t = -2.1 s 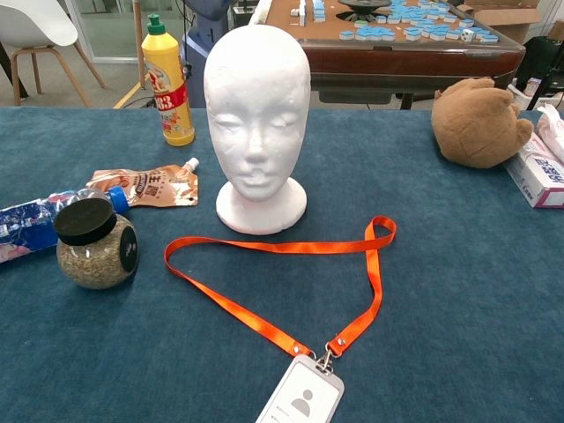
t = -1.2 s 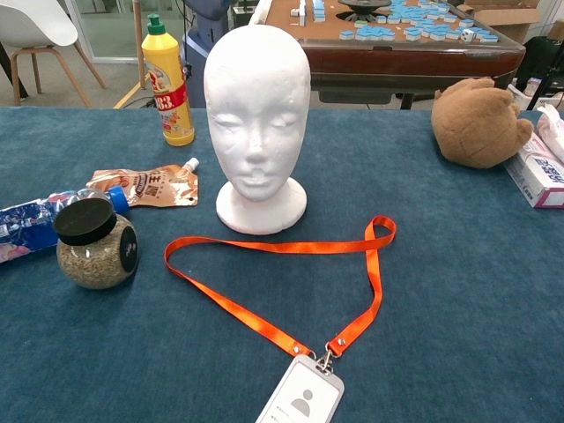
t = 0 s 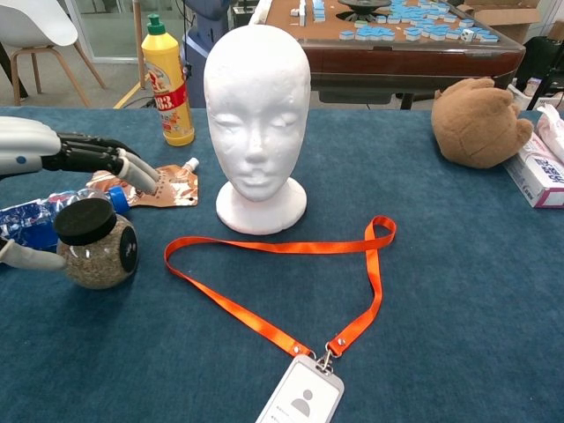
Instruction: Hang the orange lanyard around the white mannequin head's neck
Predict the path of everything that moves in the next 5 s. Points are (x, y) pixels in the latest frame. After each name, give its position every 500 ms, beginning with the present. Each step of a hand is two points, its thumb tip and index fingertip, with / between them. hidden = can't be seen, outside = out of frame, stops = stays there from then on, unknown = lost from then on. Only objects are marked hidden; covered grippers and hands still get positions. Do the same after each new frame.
round jar with black lid: (95, 244) (95, 244) (95, 244) (82, 246) (37, 254) (2, 262) stops
left robot hand: (63, 263)/(152, 189) (98, 279)/(172, 214) (109, 288)/(160, 241) (92, 292)/(125, 254) (49, 303)/(71, 266) (24, 296)/(49, 258) (63, 262)/(93, 225) (98, 257)/(137, 221) (142, 254)/(165, 226) (165, 252)/(174, 228) (177, 254)/(182, 235)

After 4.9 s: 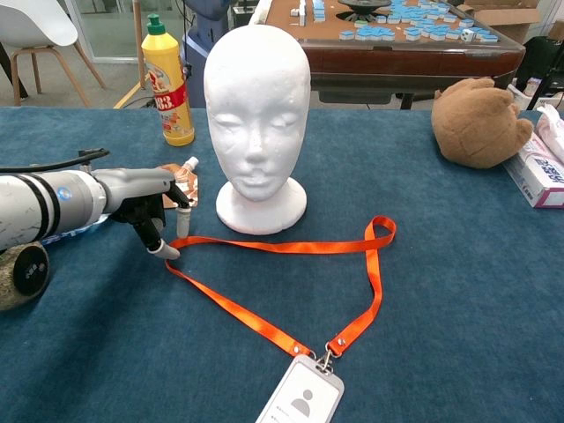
orange lanyard with white badge: (295, 317) (293, 315) (293, 315) (293, 315) (290, 315) (287, 317) (286, 317) (285, 318) (286, 317) (321, 295) (305, 300)
left robot hand: (177, 255)/(182, 235) (175, 249)/(180, 232) (176, 250)/(179, 235) (175, 243)/(174, 238) (172, 250)/(172, 244) (167, 252)/(167, 246) (162, 252)/(162, 246) (161, 254)/(161, 247) (158, 253)/(158, 247) stops
right robot hand: outside outside outside outside outside outside (442, 237)/(399, 249) (408, 271)/(372, 280) (415, 293)/(379, 299) (498, 335)/(462, 306) (461, 325)/(422, 254)

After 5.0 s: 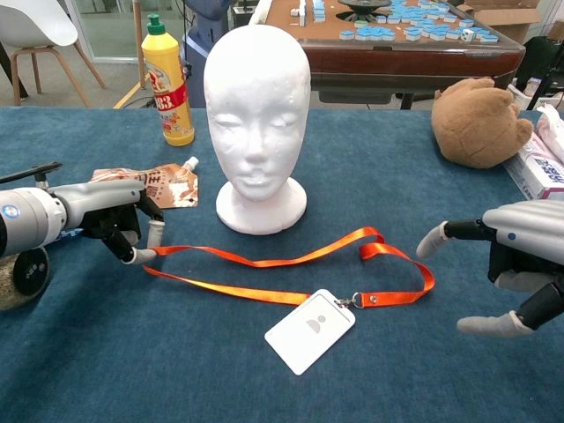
orange lanyard with white badge: (305, 300) (304, 300) (304, 300) (304, 300) (302, 300) (301, 301) (300, 300) (293, 275) (274, 199) (266, 176) (259, 151)
left robot hand: (154, 254)/(153, 248) (154, 253)/(153, 246) (156, 251)/(156, 245) (154, 251)/(154, 245) (153, 254)/(153, 248) (152, 256)/(152, 250) (150, 252)/(150, 246) (140, 207)/(139, 200) (127, 89)/(121, 79) (131, 52)/(124, 43) (142, 37)/(135, 28)
right robot hand: (461, 325)/(422, 254) (438, 258)/(417, 223) (389, 238)/(382, 217) (366, 240)/(363, 221) (360, 242)/(357, 225) (355, 236)/(354, 223) (353, 232)/(360, 225) (373, 191)/(386, 185) (435, 76)/(456, 68) (421, 40)/(441, 33) (395, 26)/(411, 20)

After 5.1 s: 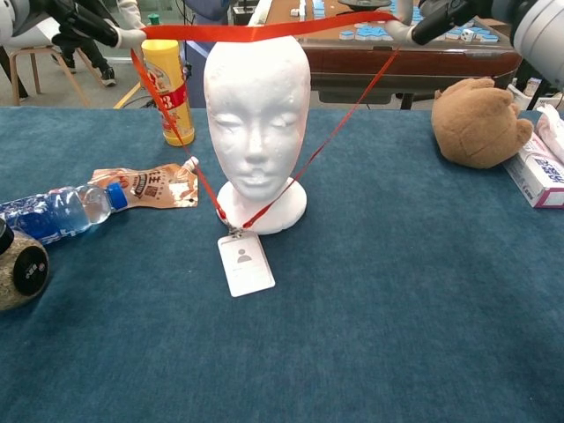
orange lanyard with white badge: (258, 145) (255, 150) (254, 163) (261, 190) (279, 220) stops
left robot hand: (144, 36)/(138, 28) (154, 38)/(149, 30) (159, 45)/(157, 36) (173, 59)/(172, 44) (174, 29)/(159, 22) (122, 76)/(118, 42) (11, 115)/(15, 52) outside outside outside outside
right robot hand: (389, 26)/(404, 20) (378, 22)/(393, 17) (372, 30)/(387, 24) (363, 64)/(387, 42) (373, 76)/(407, 27) (432, 84)/(470, 31) (549, 121)/(516, 19) (535, 194)/(484, 135) (439, 236)/(390, 225) (356, 255)/(317, 259) (302, 265)/(272, 269)

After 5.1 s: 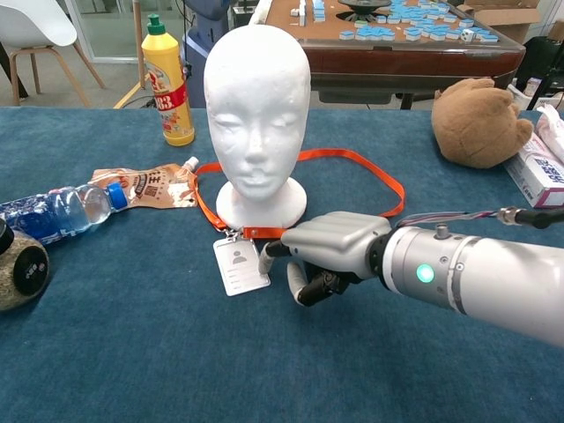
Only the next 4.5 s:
orange lanyard with white badge: (279, 220) (282, 231) (282, 231) (289, 239) (302, 256) (305, 263) stops
right robot hand: (292, 267)/(264, 271) (318, 307)/(283, 313) (320, 285)/(285, 285) (298, 289)/(269, 285) (342, 316)/(305, 306) (384, 328)/(340, 315) (390, 346)/(346, 333) (366, 355)/(323, 342) (371, 333)/(324, 317) (526, 256)/(475, 203)

